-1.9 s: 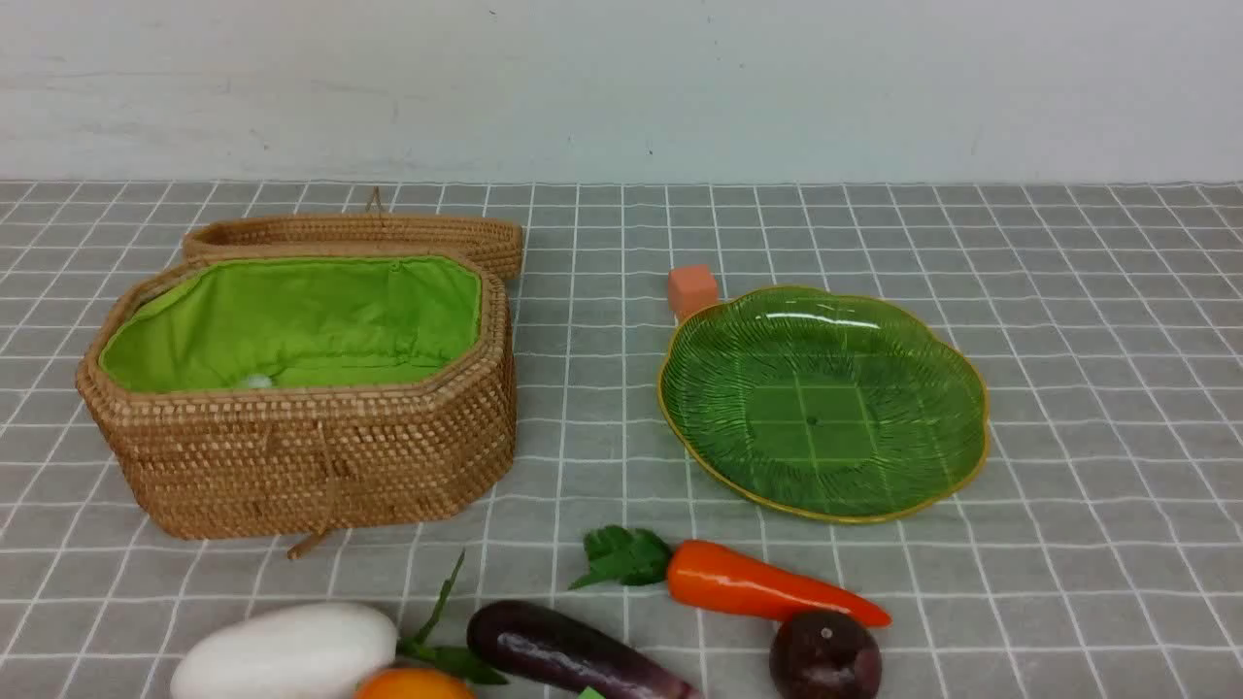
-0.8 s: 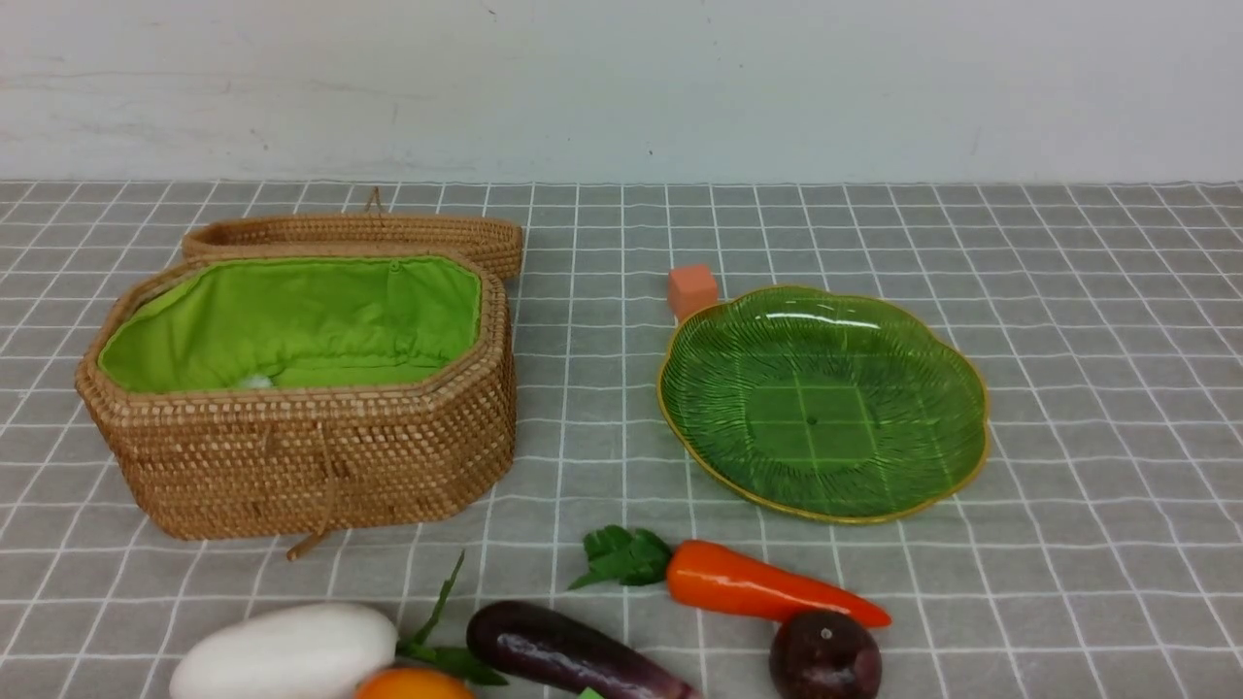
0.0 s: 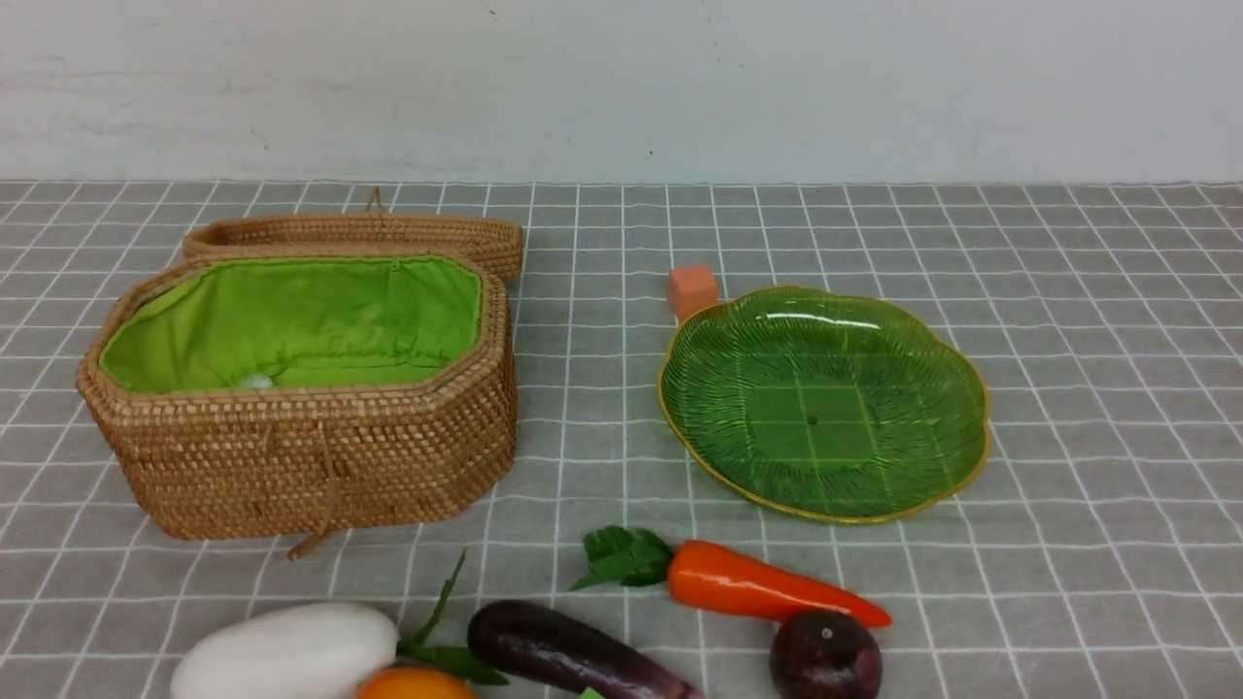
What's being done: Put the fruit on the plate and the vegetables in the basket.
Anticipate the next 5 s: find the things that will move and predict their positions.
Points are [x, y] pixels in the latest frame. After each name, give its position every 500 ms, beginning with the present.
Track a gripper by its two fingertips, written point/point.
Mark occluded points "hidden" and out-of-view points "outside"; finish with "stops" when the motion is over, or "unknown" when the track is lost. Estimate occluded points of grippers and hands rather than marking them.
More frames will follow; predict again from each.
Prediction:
white radish: [295, 654] [295, 654] [295, 654] [295, 660] [220, 577] [207, 287] [256, 270] hidden hidden hidden hidden
robot's left gripper: outside outside/[19, 435] [178, 545]/[244, 646] [264, 624]/outside [207, 633]/outside [143, 188]/[216, 264] [211, 245]/[276, 327] [435, 375]/[493, 443] [517, 530]/[508, 621] [547, 591]/[536, 680] [562, 606]/[554, 668]

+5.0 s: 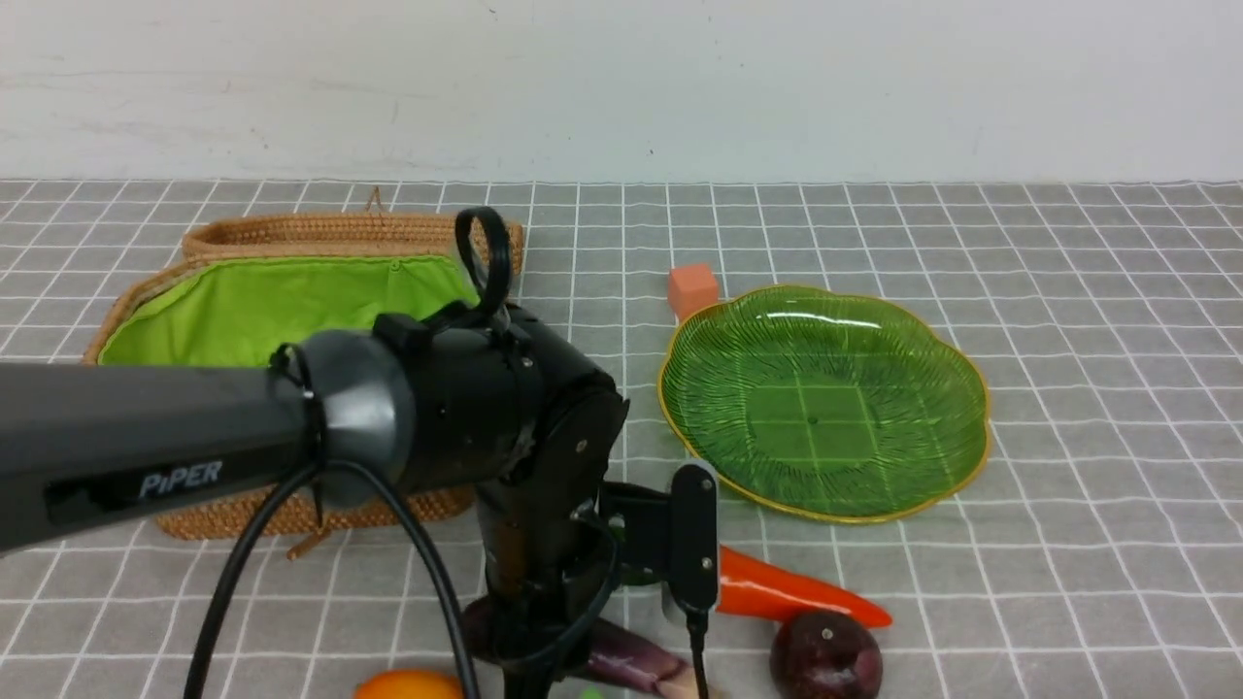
purple eggplant: [581, 649] [429, 404] [315, 240] [346, 371] [346, 371] [346, 371] [346, 371] [346, 371] [346, 371] [346, 371] hidden
robot's left gripper: [562, 606]/[554, 668] [458, 402]/[462, 470] [258, 237]/[292, 288] [271, 315]/[321, 401] outside [448, 685]/outside outside outside [423, 643]/outside outside [466, 575]/[457, 684]

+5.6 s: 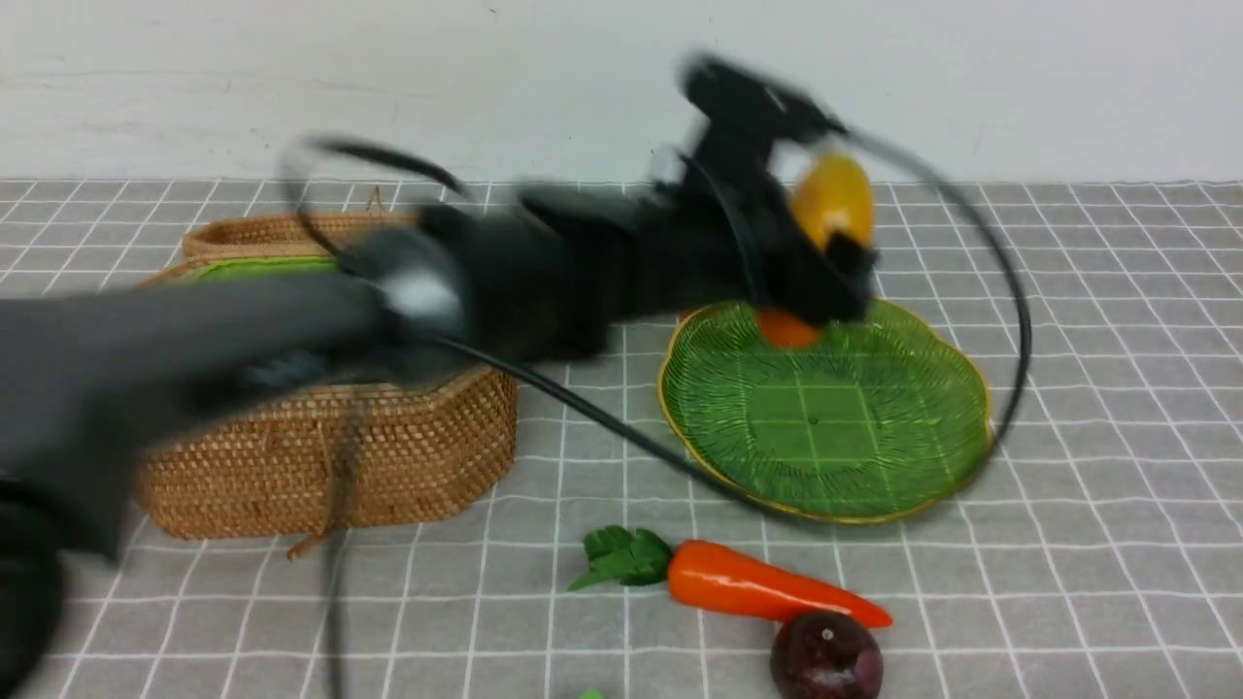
orange mango: [816, 250] [862, 319] [908, 388] [878, 404] [849, 406] [882, 404] [899, 402] stops
dark purple round fruit: [825, 660] [825, 660] [825, 660] [825, 660] [825, 660] [825, 662] [828, 587] [836, 396] [820, 370] [799, 386] [803, 346]
robot's left gripper: [801, 222]/[876, 262] [825, 304]/[907, 354] [837, 205]/[914, 221] [1008, 414]/[1063, 477] [774, 496]/[875, 550] [786, 610]/[899, 659] [789, 646]/[884, 687] [785, 358]/[878, 398] [770, 383]/[853, 395] [709, 293]/[812, 315] outside

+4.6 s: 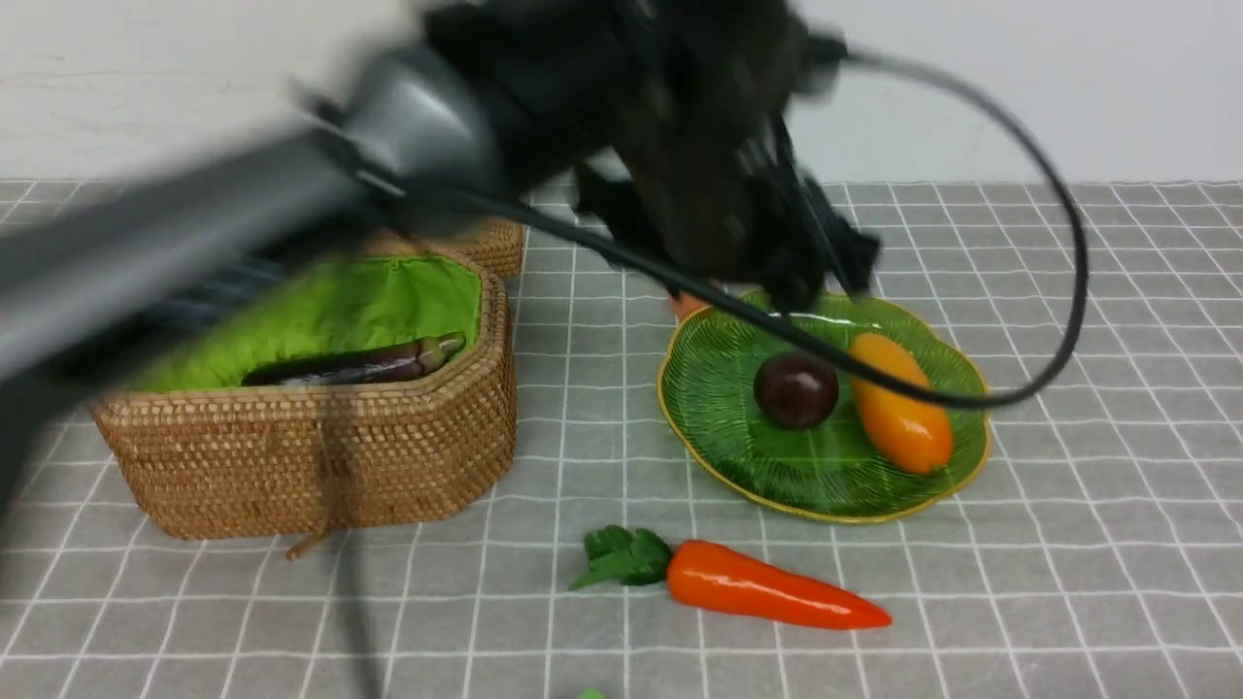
dark purple round fruit: [796, 388] [804, 339] [799, 339] [794, 343] stops
robot's left gripper: [687, 255]/[786, 281] [92, 46]/[93, 46] outside outside outside outside stops

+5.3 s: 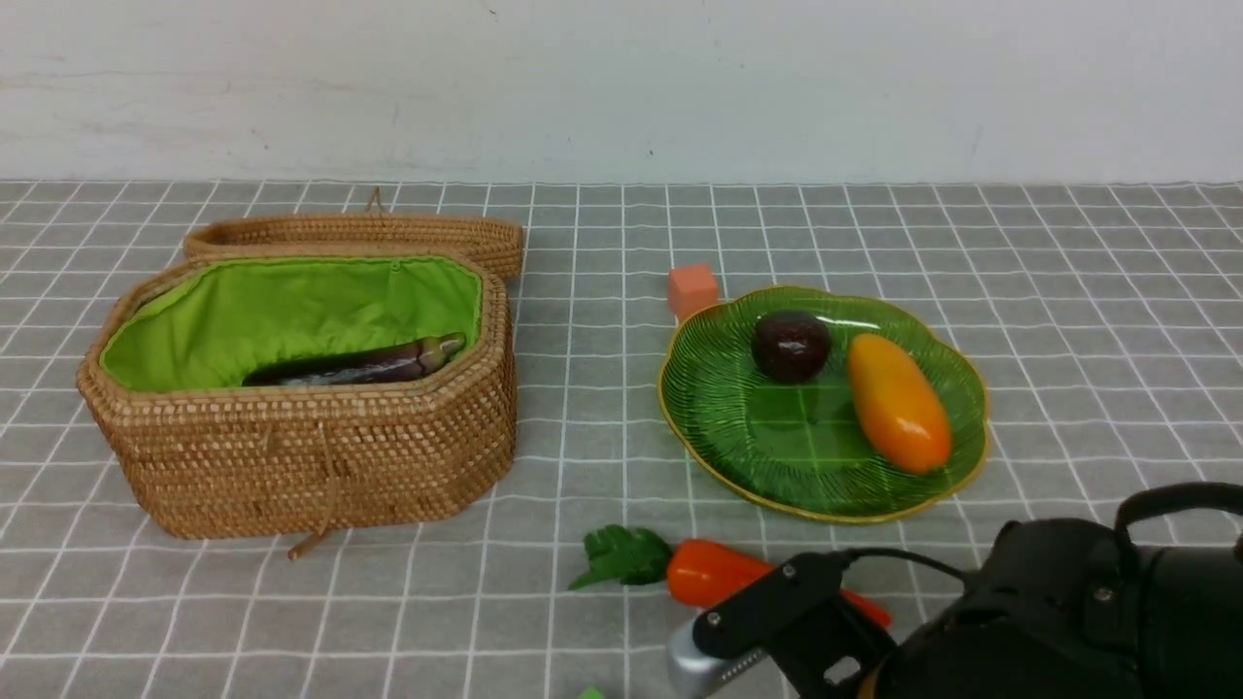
yellow lemon: hidden [818, 672] [847, 379] [814, 396] hidden [825, 433] stops
orange carrot with leaves: [738, 581] [738, 581] [738, 581] [738, 581] [738, 581] [738, 581] [568, 369] [326, 161] [338, 264] [328, 329] [326, 342]
robot's right gripper: outside outside/[831, 666] [795, 352]/[875, 341] [773, 382]/[860, 366] [761, 541]/[788, 460] [691, 607]/[699, 549] [525, 386]/[551, 337] [290, 156]/[328, 115] [281, 218]/[338, 163] [307, 344]/[321, 320] [713, 273]/[713, 273]

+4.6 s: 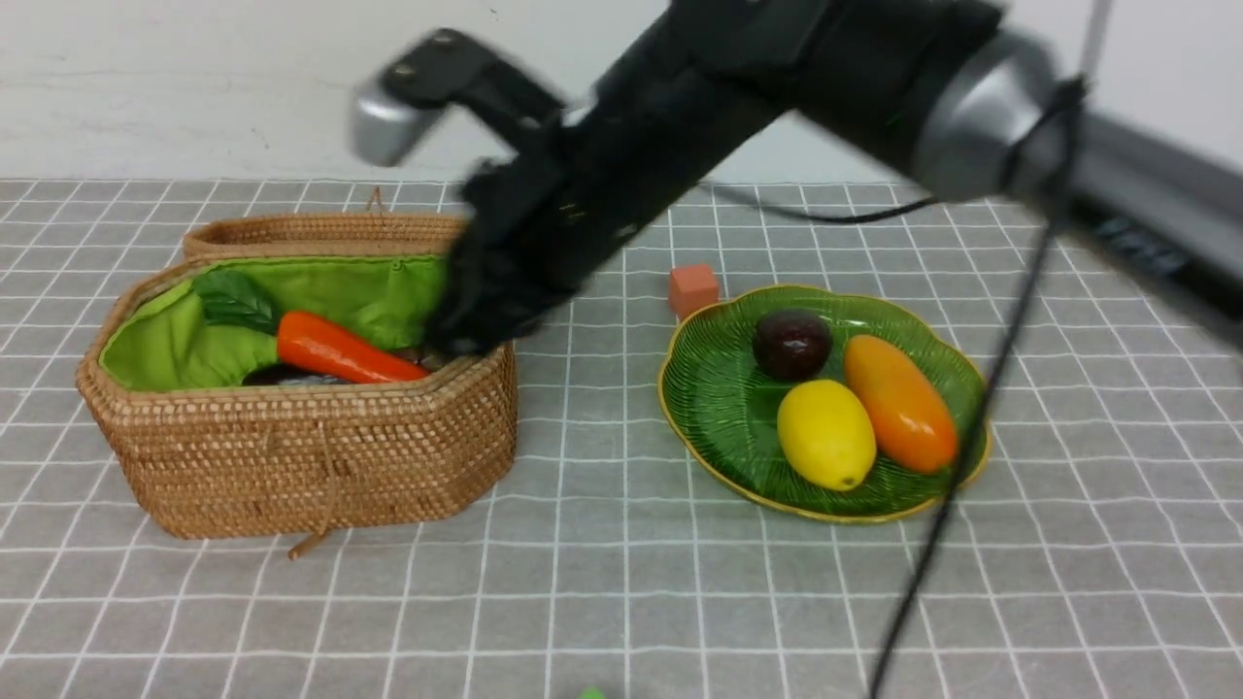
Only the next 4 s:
robot's right gripper: [428, 343]/[432, 338] [773, 345]/[773, 345] [924, 508]/[925, 506] [1037, 484]/[1040, 482] outside outside stops

